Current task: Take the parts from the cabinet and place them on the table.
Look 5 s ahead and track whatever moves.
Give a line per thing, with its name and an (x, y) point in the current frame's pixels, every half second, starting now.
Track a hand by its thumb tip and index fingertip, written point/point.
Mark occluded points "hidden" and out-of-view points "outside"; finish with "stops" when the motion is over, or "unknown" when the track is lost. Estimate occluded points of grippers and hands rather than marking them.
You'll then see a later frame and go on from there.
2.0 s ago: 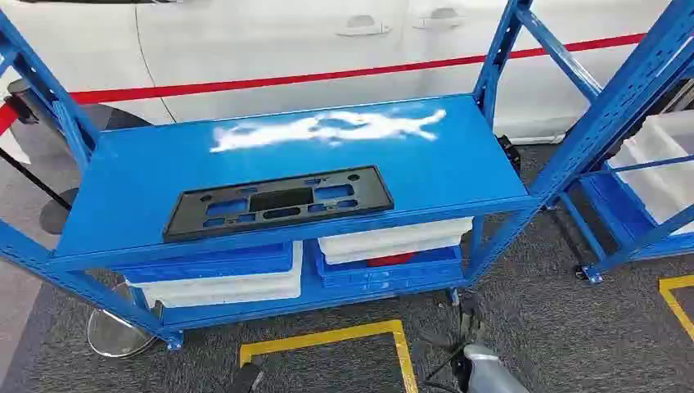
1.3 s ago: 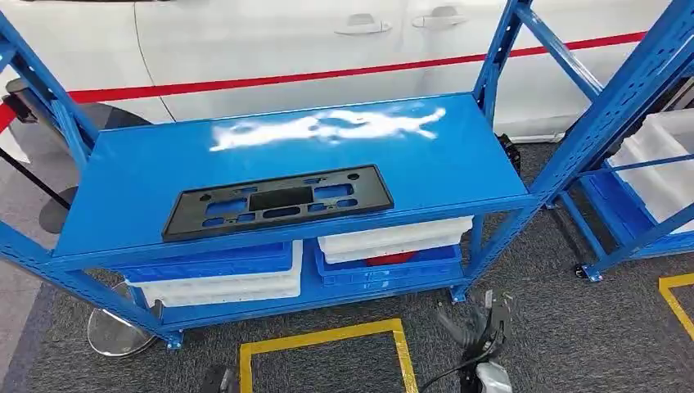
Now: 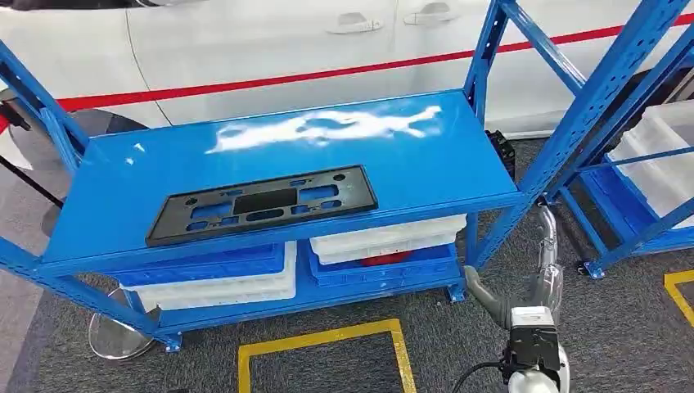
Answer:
black plastic license plate holder: (264, 204) (282, 202) (270, 203) (291, 201) (273, 212) (275, 229) (280, 243) (290, 241) (284, 242) stops
right robot hand: (467, 268)/(542, 207) (434, 265)/(485, 203) (384, 273)/(404, 206) (367, 316)/(356, 259) (380, 304)/(385, 246) (380, 288)/(392, 230) (373, 276)/(387, 217) (344, 277)/(342, 218) (329, 274)/(323, 214) (326, 274)/(314, 215) (323, 275)/(307, 214)

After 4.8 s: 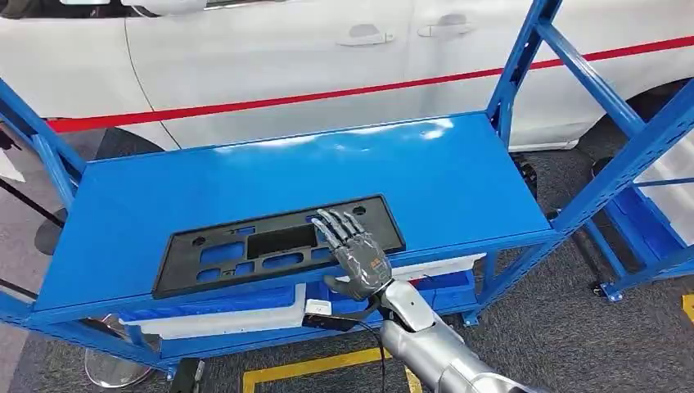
black plastic license plate holder: (280, 244) (278, 245) (273, 247) (272, 246) (274, 245) (282, 240) (517, 156) (614, 170) (606, 192) (584, 195) (577, 201)
right robot hand: (326, 279)/(312, 219) (318, 268)/(298, 205) (312, 266)/(293, 224) (310, 262)/(291, 237) (310, 261)/(290, 238) (319, 257)/(299, 234) (444, 231)/(475, 220) (559, 248)/(596, 254) (552, 273)/(592, 277) (532, 293)/(566, 290) (525, 302)/(560, 295)

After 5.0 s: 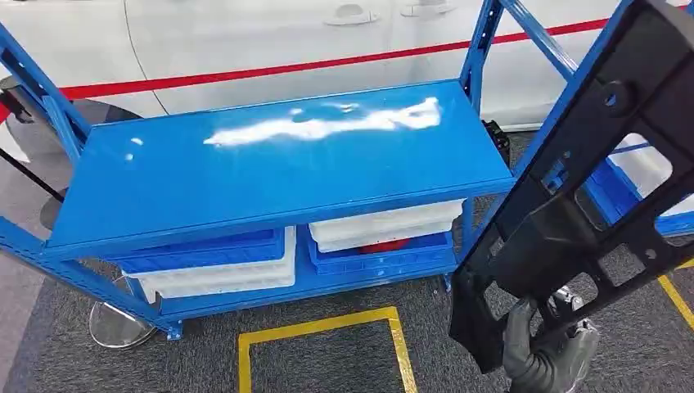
black plastic license plate holder: (577, 201) (578, 206) (583, 215) (589, 217) (592, 217) (593, 217) (590, 217) (589, 220) (593, 220) (599, 214) (601, 217)
right robot hand: (525, 302)/(560, 295) (535, 299)/(567, 296) (540, 307)/(571, 303) (545, 310)/(578, 307) (549, 312)/(581, 308) (551, 312)/(582, 308) (547, 313)/(579, 309) (545, 316)/(576, 312) (548, 316)/(580, 313) (553, 312)/(584, 308) (556, 313)/(587, 310)

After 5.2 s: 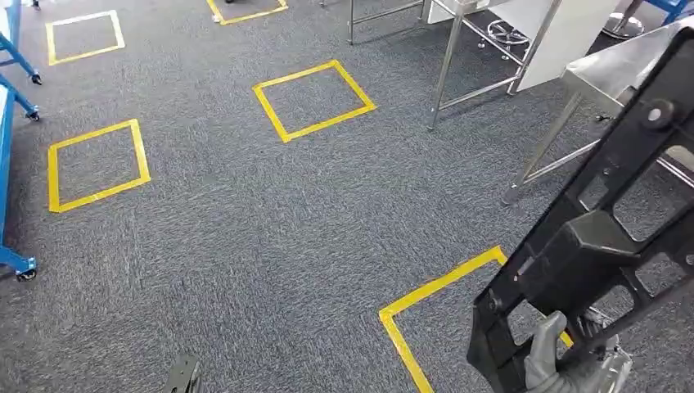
black plastic license plate holder: (603, 219) (599, 217) (595, 219) (591, 219) (593, 221) (584, 218) (581, 218) (580, 219) (579, 219) (578, 218) (587, 216)
right robot hand: (558, 315)/(589, 313) (557, 314)/(588, 311) (556, 316)/(586, 313) (555, 316)/(586, 313) (558, 319)/(587, 314) (552, 314)/(582, 310) (549, 313)/(580, 309) (549, 314)/(579, 309) (547, 313)/(577, 309) (546, 313)/(575, 309) (553, 314)/(583, 310)

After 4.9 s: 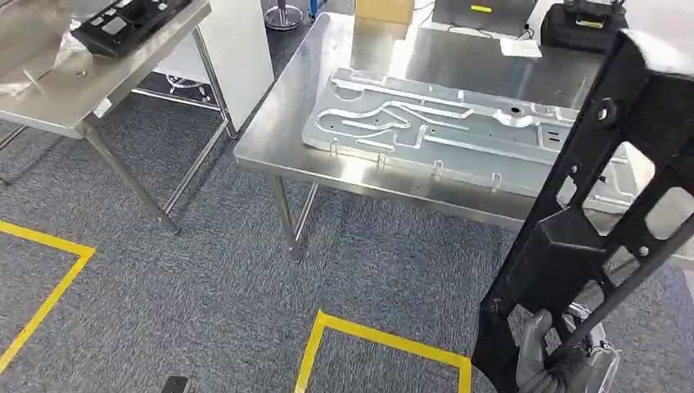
black plastic license plate holder: (577, 217) (629, 212) (667, 233) (692, 244) (645, 201) (600, 183) (545, 193) (503, 197) (506, 200) (503, 201) (497, 194)
right robot hand: (544, 313)/(574, 308) (587, 317)/(621, 315) (629, 327)/(667, 332) (672, 321)/(692, 331) (664, 309)/(687, 302) (644, 252)/(634, 223) (572, 229)/(554, 199) (520, 229)/(499, 183) (500, 246)/(489, 190) (476, 253)/(486, 196) (514, 296)/(568, 280)

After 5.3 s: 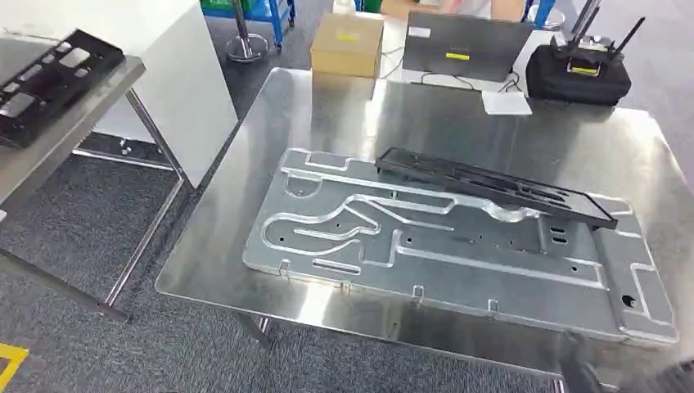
black plastic license plate holder: (497, 188) (482, 160) (490, 135) (537, 133) (585, 132) (634, 140) (683, 150) (687, 142) hidden hidden hidden
right robot hand: (564, 339)/(651, 364) (590, 385)/(653, 335) (651, 375)/(686, 343) (633, 371)/(675, 338) (616, 368)/(664, 333) outside outside outside outside outside outside

